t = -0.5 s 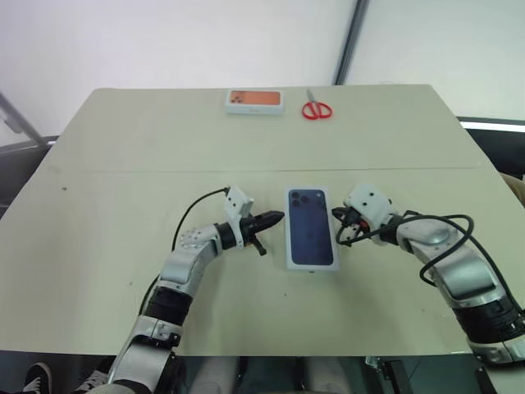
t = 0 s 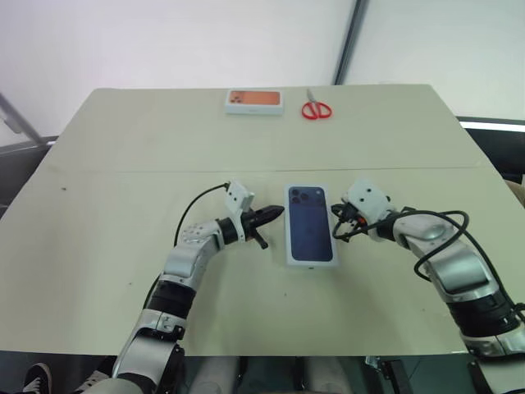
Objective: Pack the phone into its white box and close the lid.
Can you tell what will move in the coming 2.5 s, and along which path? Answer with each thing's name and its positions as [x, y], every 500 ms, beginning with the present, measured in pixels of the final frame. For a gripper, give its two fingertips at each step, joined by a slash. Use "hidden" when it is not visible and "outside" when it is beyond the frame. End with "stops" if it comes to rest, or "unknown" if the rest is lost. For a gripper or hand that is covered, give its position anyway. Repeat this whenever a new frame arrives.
left gripper: [284, 209]/[282, 208] [293, 202]/[291, 202] [303, 196]/[300, 195] [267, 213]/[259, 205] [226, 216]/[211, 200] [201, 222]/[181, 204]
right gripper: [331, 209]/[331, 207] [321, 209]/[322, 207] [310, 209]/[312, 207] [314, 223]/[320, 210] [318, 233]/[329, 206] [324, 240]/[336, 209]

